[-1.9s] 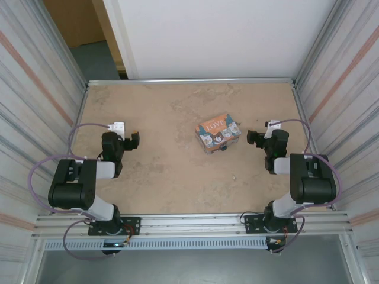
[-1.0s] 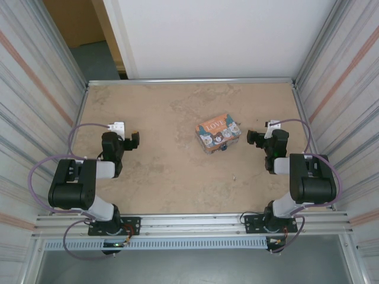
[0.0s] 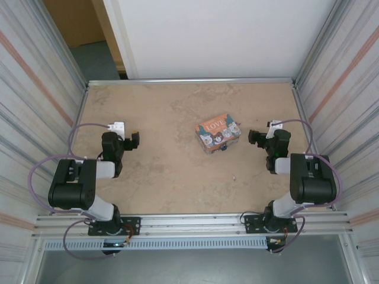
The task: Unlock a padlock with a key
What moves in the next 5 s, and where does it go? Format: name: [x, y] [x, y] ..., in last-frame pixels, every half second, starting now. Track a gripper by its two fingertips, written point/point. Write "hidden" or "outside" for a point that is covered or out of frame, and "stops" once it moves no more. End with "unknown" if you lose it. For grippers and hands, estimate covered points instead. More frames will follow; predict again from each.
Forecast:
orange LOVE tin box: [218, 134] [218, 134] [218, 134] [218, 134] [218, 134] [212, 138] [201, 144] [194, 147] stops
small blue padlock: [224, 147] [224, 147] [224, 147] [224, 147] [224, 147] [214, 153] [198, 158] [190, 161] stops
robot's left gripper: [114, 131]/[134, 131] [110, 123]/[131, 122] [132, 136]/[148, 130] [180, 144]/[196, 141] [200, 141]/[214, 136] [199, 141]/[213, 134] [185, 141]/[199, 133] [177, 140]/[191, 132] [173, 135]/[186, 128] [157, 141]/[171, 137] [139, 155]/[156, 151]
robot's right gripper: [254, 130]/[273, 132] [258, 125]/[277, 130] [249, 127]/[264, 133] [235, 128]/[250, 134] [225, 124]/[238, 128] [221, 133]/[234, 136] [205, 151]/[220, 152] [194, 158]/[210, 158] [204, 153]/[222, 153] [226, 165]/[243, 167] [233, 177]/[243, 178]

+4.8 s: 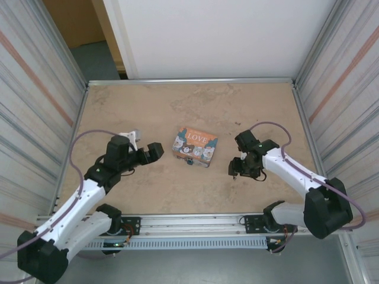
robot's left gripper: [146, 151]/[162, 147] [135, 158]/[152, 153] [133, 160]/[150, 155] [132, 161]/[150, 156] [132, 160]/[149, 155] [147, 155]/[158, 147] [171, 154]/[174, 143] [185, 157]/[184, 143] [192, 153]/[190, 139] [192, 151]/[190, 138] [191, 146]/[190, 140]
robot's right gripper: [233, 173]/[245, 175] [233, 178]/[241, 179] [234, 178]/[237, 179] [234, 177]/[236, 177] [231, 170]/[231, 170] [220, 153]/[220, 153] [209, 143]/[209, 143] [205, 141]/[205, 141] [196, 146]/[196, 146] [189, 145]/[189, 145] [190, 145]/[190, 145]

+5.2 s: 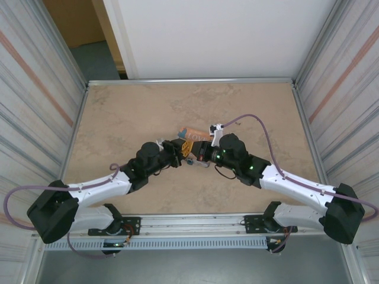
small metal key: hidden hidden hidden [180, 128] [181, 127] [180, 130] [180, 132] [185, 140] [187, 146] stops
robot's left gripper: [190, 144]/[190, 141] [188, 142]/[188, 142] [172, 127]/[172, 126] [178, 125]/[178, 125] [179, 123]/[179, 123] [179, 123]/[179, 123] [178, 122]/[179, 123] [163, 126]/[169, 130] [180, 137]/[183, 144] [185, 142]/[186, 142] [184, 140]/[184, 141]
robot's right gripper: [190, 145]/[190, 145] [192, 145]/[194, 145] [201, 138]/[206, 139] [186, 145]/[190, 142] [178, 142]/[180, 140] [176, 137]/[177, 136] [177, 135]/[177, 135] [188, 141]/[188, 141] [186, 149]/[186, 149] [186, 147]/[186, 147] [191, 145]/[193, 141]

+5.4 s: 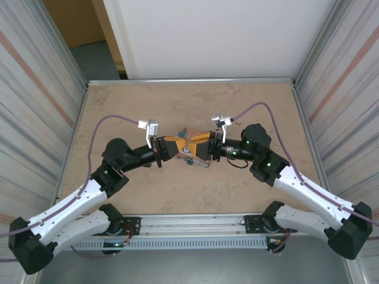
orange LOVE tin box: [195, 147] [195, 147] [195, 147] [195, 147] [195, 147] [195, 147] [195, 147] [195, 147] [192, 145] [187, 143] [186, 143]
small metal key: [187, 144] [186, 145] [185, 145] [187, 146] [192, 148] [197, 151] hidden hidden hidden hidden hidden
robot's left gripper: [184, 141]/[184, 141] [184, 141]/[184, 141] [184, 141]/[184, 141] [184, 140]/[184, 140] [181, 138]/[184, 144] [165, 146]/[171, 150] [163, 167]/[173, 169] [170, 168]/[181, 169] [176, 161]/[188, 162] [174, 152]/[185, 151] [175, 158]/[185, 159]
robot's right gripper: [189, 145]/[192, 140] [184, 146]/[185, 144] [185, 146]/[186, 144] [186, 145]/[186, 145] [188, 145]/[188, 145] [198, 150]/[198, 150] [202, 152]/[202, 152] [202, 152]/[203, 152] [200, 150]/[200, 150] [193, 150]/[193, 150] [192, 149]/[192, 149]

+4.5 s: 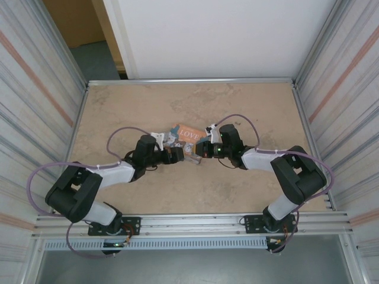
robot's left gripper: [174, 152]/[185, 151] [175, 158]/[185, 159] [174, 162]/[184, 164] [178, 157]/[187, 159] [181, 157]/[188, 158] [183, 157]/[188, 158] [184, 157]/[187, 158] [184, 161]/[188, 161] [190, 162]/[193, 162] stops
robot's right gripper: [193, 150]/[193, 150] [192, 149]/[192, 149] [192, 149]/[192, 149] [192, 150]/[192, 150] [192, 150]/[192, 150] [192, 150]/[192, 150] [191, 150]/[191, 150] [198, 150]/[198, 150] [207, 169]/[207, 169] [208, 173]/[208, 173] [206, 177]/[206, 177]

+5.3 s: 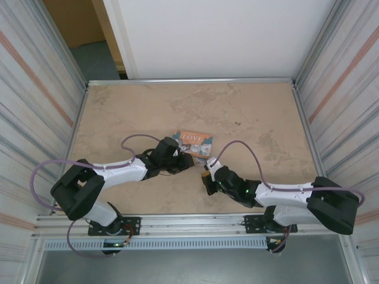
small metal key: [201, 173] [196, 171] [196, 169] [197, 168] [196, 167] [196, 166] [196, 166] stops
robot's right gripper: [203, 176]/[203, 176] [198, 173]/[198, 172] [198, 171]/[198, 171] [199, 170]/[199, 170] [199, 169]/[199, 168] [199, 169]/[199, 168] [199, 168]/[199, 168] [199, 167]/[199, 167] stops

